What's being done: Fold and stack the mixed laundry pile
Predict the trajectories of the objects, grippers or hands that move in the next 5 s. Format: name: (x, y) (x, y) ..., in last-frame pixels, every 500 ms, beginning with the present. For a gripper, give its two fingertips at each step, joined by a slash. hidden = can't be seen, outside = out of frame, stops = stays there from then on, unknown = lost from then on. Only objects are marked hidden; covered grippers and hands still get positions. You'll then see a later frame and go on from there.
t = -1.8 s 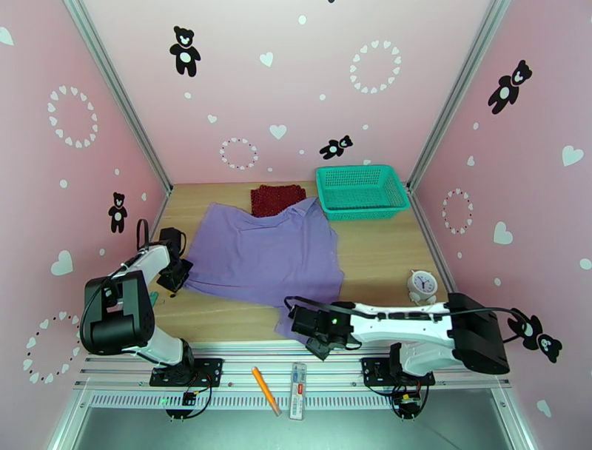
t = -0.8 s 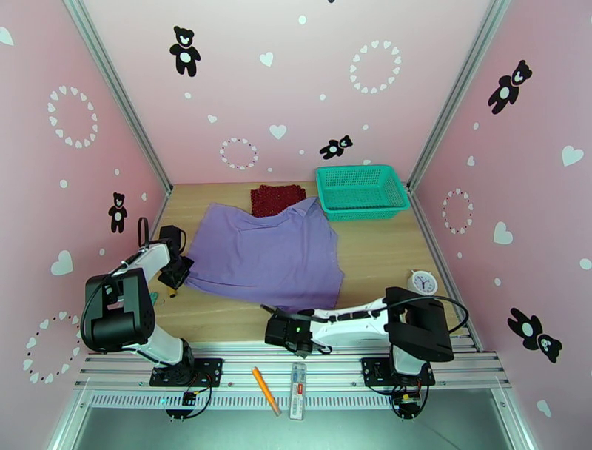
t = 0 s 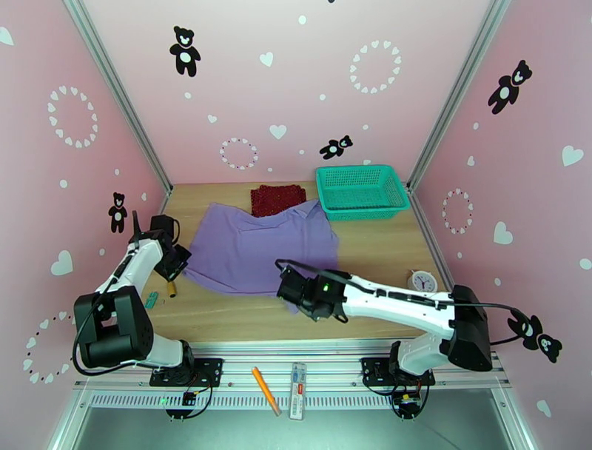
left gripper: (183, 269)/(181, 271) (188, 255)/(186, 257) (193, 247)/(191, 250) (198, 240)/(196, 243) (202, 244)/(192, 253) (204, 254)/(194, 261) (204, 258)/(195, 265) stops
right gripper: (307, 311)/(310, 308) (304, 267)/(307, 265) (305, 256)/(308, 254) (306, 244)/(309, 243) (300, 255)/(310, 249) (295, 267)/(304, 262) (294, 260)/(298, 257) (292, 251)/(303, 246) (293, 258)/(299, 256) (291, 256)/(295, 254) (287, 248)/(291, 245)

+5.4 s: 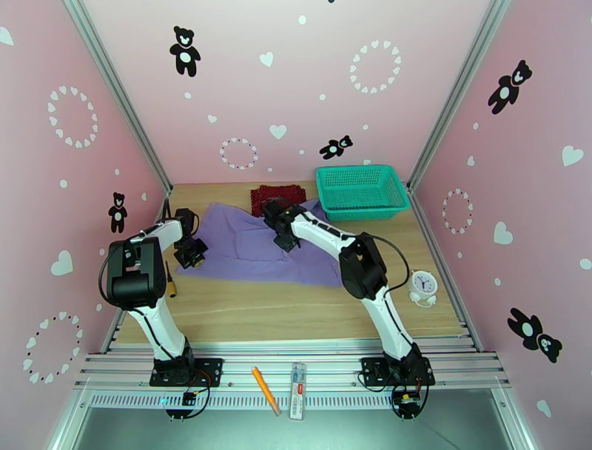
purple T-shirt: (264, 247) (263, 248) (264, 253) (266, 262) (267, 262) (267, 262) (272, 264) (277, 271) (278, 277) stops
left gripper: (202, 262)/(199, 265) (199, 266)/(196, 269) (199, 279)/(196, 281) (198, 297)/(195, 300) (203, 295)/(198, 301) (207, 293)/(200, 302) (209, 295)/(204, 301) (209, 300)/(206, 303) (209, 286)/(203, 292) (211, 251)/(199, 261) (216, 234)/(205, 242)
right gripper: (283, 248)/(293, 241) (315, 286)/(328, 281) (327, 291)/(330, 290) (349, 304)/(352, 297) (341, 296)/(347, 292) (334, 289)/(343, 287) (334, 293)/(340, 292) (337, 306)/(340, 304) (339, 309)/(344, 306) (333, 291)/(343, 285) (319, 266)/(330, 260)

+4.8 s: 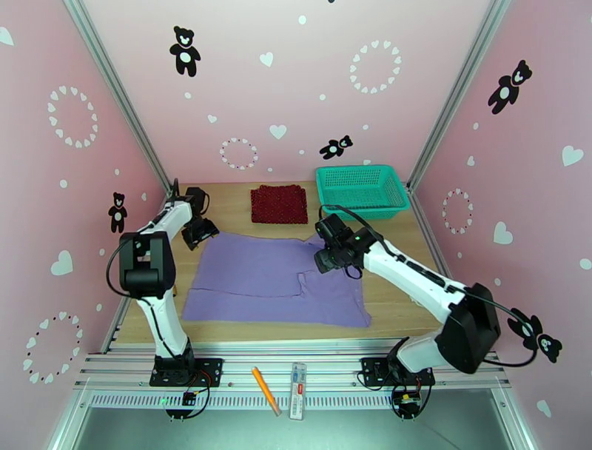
left gripper: (214, 236)/(203, 244) (219, 231)/(208, 239) (218, 230)/(211, 236) (216, 231)/(213, 234) (216, 231)/(213, 234) (215, 233)/(212, 235) (213, 237)/(211, 240) (211, 245)/(208, 248) (209, 252)/(201, 258) (205, 254)/(195, 261) (210, 256)/(199, 263)
right gripper: (321, 272)/(332, 266) (316, 258)/(327, 251) (314, 250)/(325, 243) (314, 249)/(324, 241) (318, 246)/(325, 241) (322, 242)/(325, 240) (324, 247)/(327, 244) (323, 263)/(326, 260) (324, 276)/(327, 273) (323, 288)/(331, 282) (327, 271)/(340, 265)

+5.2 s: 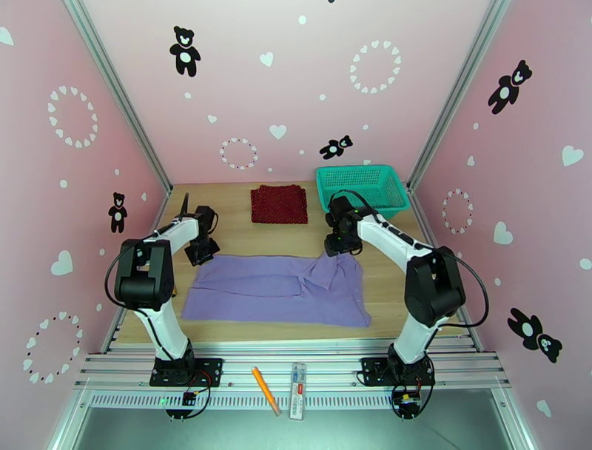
right gripper: (331, 256)/(344, 253) (333, 253)/(337, 251) (343, 252)/(347, 251) (341, 275)/(345, 275) (333, 284)/(345, 281) (314, 295)/(326, 288) (315, 291)/(325, 286) (319, 289)/(323, 287) (317, 292)/(324, 289) (314, 295)/(325, 290) (325, 297)/(337, 293)

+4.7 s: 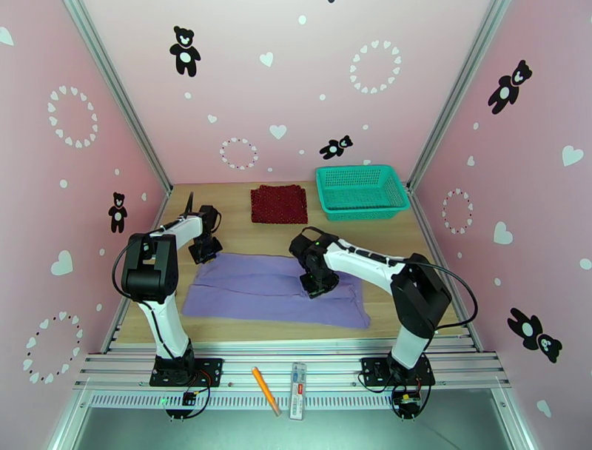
purple T-shirt: (278, 289) (278, 289) (278, 289) (278, 289) (278, 289) (278, 289) (278, 289) (299, 279) (318, 269) stops
left gripper: (212, 258)/(209, 260) (212, 258)/(209, 260) (212, 258)/(209, 260) (212, 258)/(209, 260) (212, 258)/(209, 260) (216, 256)/(204, 261) (213, 258)/(210, 260) (232, 262)/(229, 264) (250, 267)/(246, 268) (256, 255)/(243, 258) (249, 255)/(236, 259)
right gripper: (314, 296)/(326, 291) (332, 297)/(345, 294) (346, 296)/(359, 295) (349, 294)/(354, 294) (349, 301)/(359, 300) (344, 289)/(358, 288) (345, 277)/(349, 277) (360, 260)/(364, 260) (375, 246)/(378, 246) (372, 244)/(386, 244) (360, 242)/(374, 242)

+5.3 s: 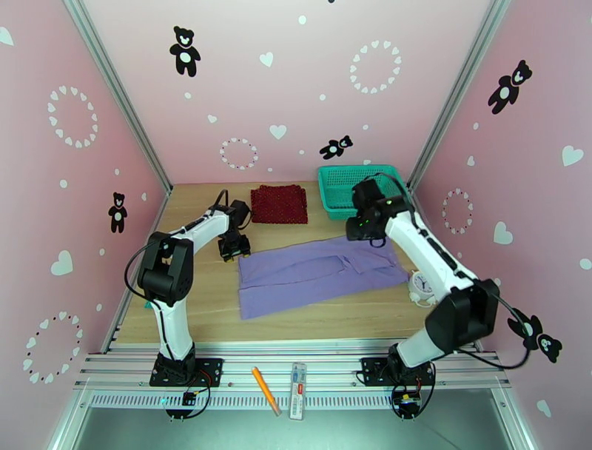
purple T-shirt: (318, 269) (318, 269) (318, 269) (318, 269) (319, 269) (325, 268) (332, 266) (339, 265) stops
left gripper: (244, 256)/(232, 259) (246, 256)/(234, 261) (244, 261)/(232, 264) (240, 263)/(234, 265) (238, 264)/(234, 265) (257, 256)/(253, 257) (281, 246)/(277, 246) (305, 236)/(302, 236) stops
right gripper: (353, 241)/(367, 240) (302, 288)/(313, 281) (240, 313)/(248, 303) (238, 319)/(242, 315) (238, 319)/(240, 316) (261, 310)/(264, 308) (289, 300)/(293, 298) (318, 290)/(322, 288) (320, 291)/(323, 289) stops

